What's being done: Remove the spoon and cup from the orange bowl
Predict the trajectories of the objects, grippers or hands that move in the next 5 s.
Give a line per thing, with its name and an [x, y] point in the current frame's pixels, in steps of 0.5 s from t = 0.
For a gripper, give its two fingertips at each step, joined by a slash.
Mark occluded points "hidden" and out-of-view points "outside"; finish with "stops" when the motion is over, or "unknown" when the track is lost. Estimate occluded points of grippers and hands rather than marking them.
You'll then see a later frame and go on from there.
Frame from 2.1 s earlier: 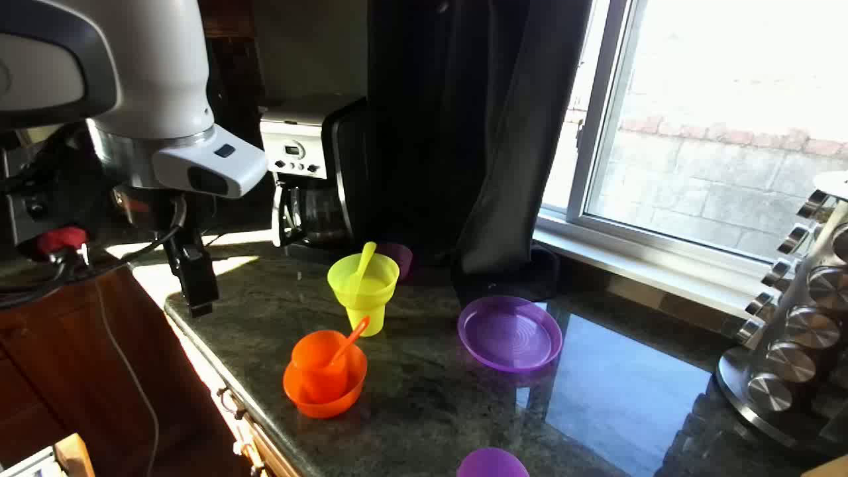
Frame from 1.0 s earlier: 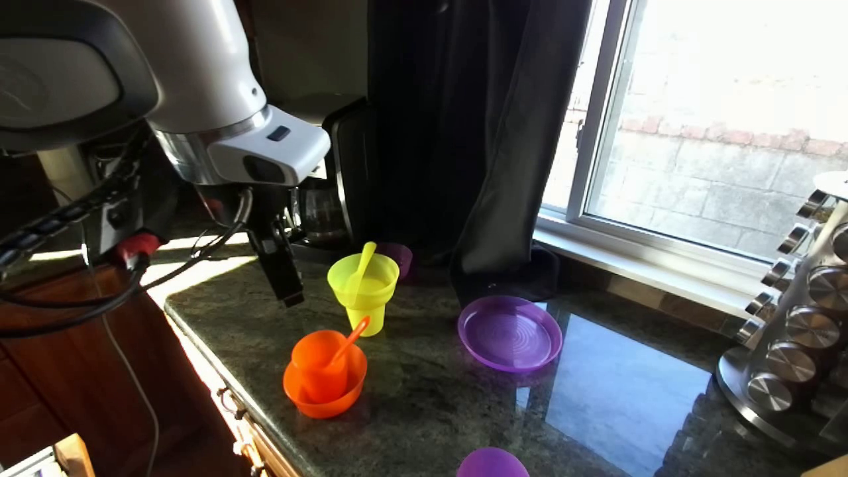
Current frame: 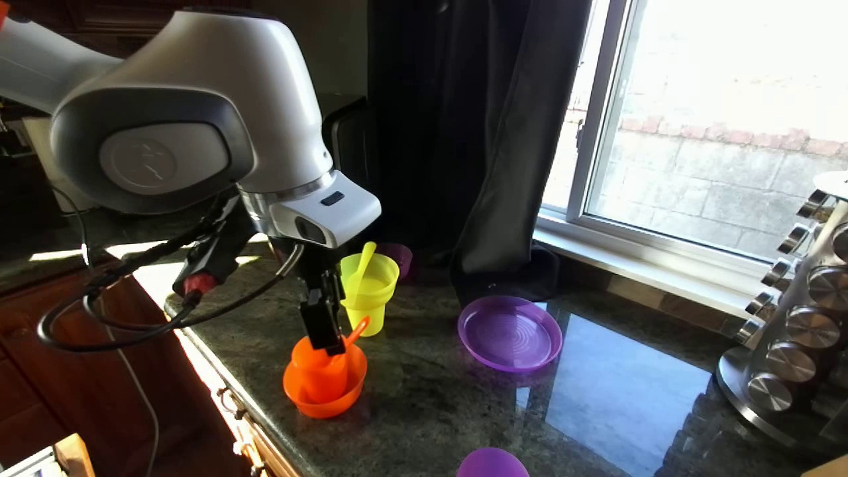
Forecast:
orange plastic knife: [339, 355] [339, 355] [339, 355] [339, 355] [341, 334] [343, 308] [335, 278] [334, 309] [353, 330] [374, 351] [391, 383]
gripper: [339, 351]/[339, 302] [351, 354]/[350, 305] [354, 353]/[353, 320] [357, 340]/[357, 335] [359, 328]/[358, 323] [363, 288]/[362, 283] [358, 255]/[356, 251] [367, 274]/[363, 270] [367, 272]/[363, 268] [402, 296]/[396, 293] [422, 335]/[416, 332]

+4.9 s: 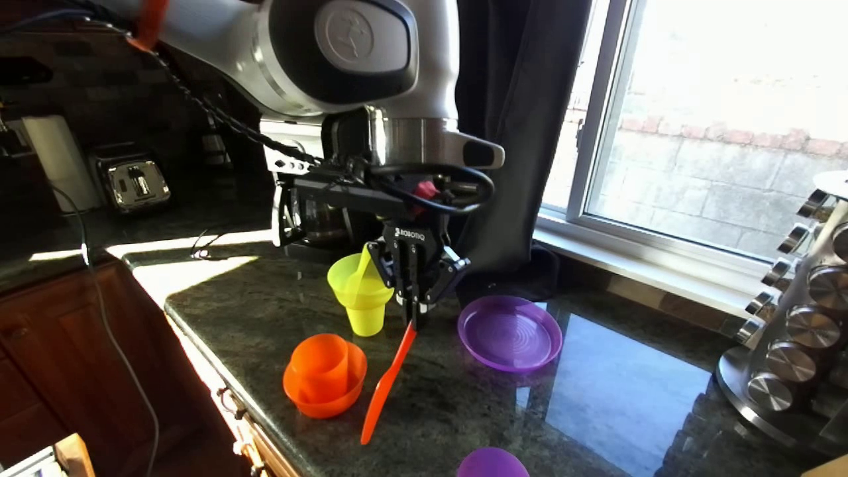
orange plastic knife: [390, 379] [399, 407] [403, 405] [411, 399] [419, 405] stops
gripper: [421, 328]/[415, 326] [430, 359]/[423, 357] [431, 365]/[426, 362] [442, 361]/[437, 358] [456, 367]/[435, 354] [468, 365]/[423, 337] [412, 366]/[365, 330] [380, 368]/[328, 330] [378, 372]/[325, 334] [360, 401]/[290, 363] [362, 394]/[299, 364]

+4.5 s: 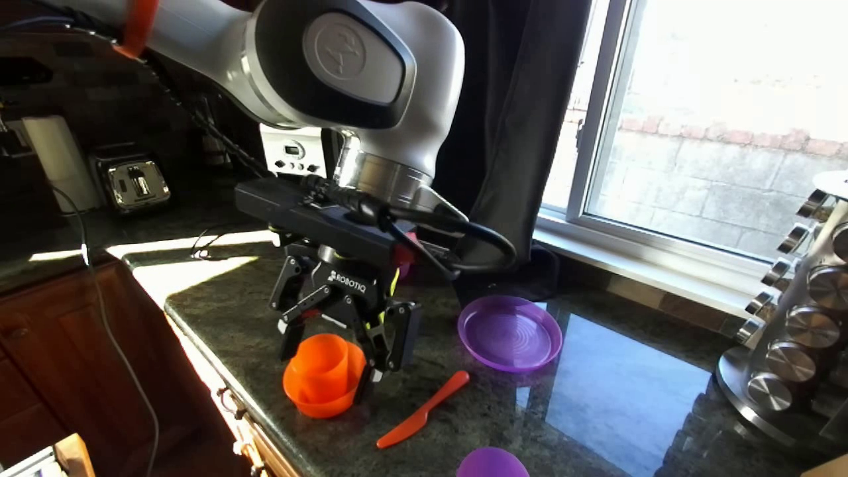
orange plastic cup: [322, 368] [322, 368] [322, 368] [322, 368] [324, 368] [326, 367] [333, 354] [347, 332] [361, 310] [385, 313] [391, 334]
gripper: [361, 400]/[291, 361] [361, 396]/[297, 365] [376, 377]/[319, 353] [376, 371]/[328, 352] [357, 370]/[340, 363] [348, 365]/[346, 364] [347, 359]/[345, 358] [342, 343]/[339, 342] [383, 309]/[380, 308] [409, 313]/[407, 312] [412, 338]/[410, 337]

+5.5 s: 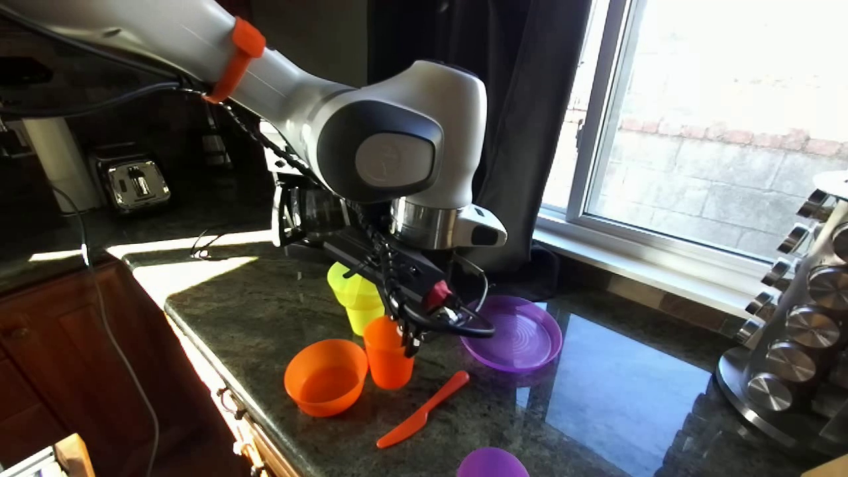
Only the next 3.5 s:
gripper: [411, 355]/[409, 353] [411, 362]/[410, 360] [428, 367]/[406, 351] [444, 364]/[401, 330] [434, 351]/[377, 323] [422, 331]/[351, 314] [402, 315]/[328, 304] [393, 297]/[318, 286]

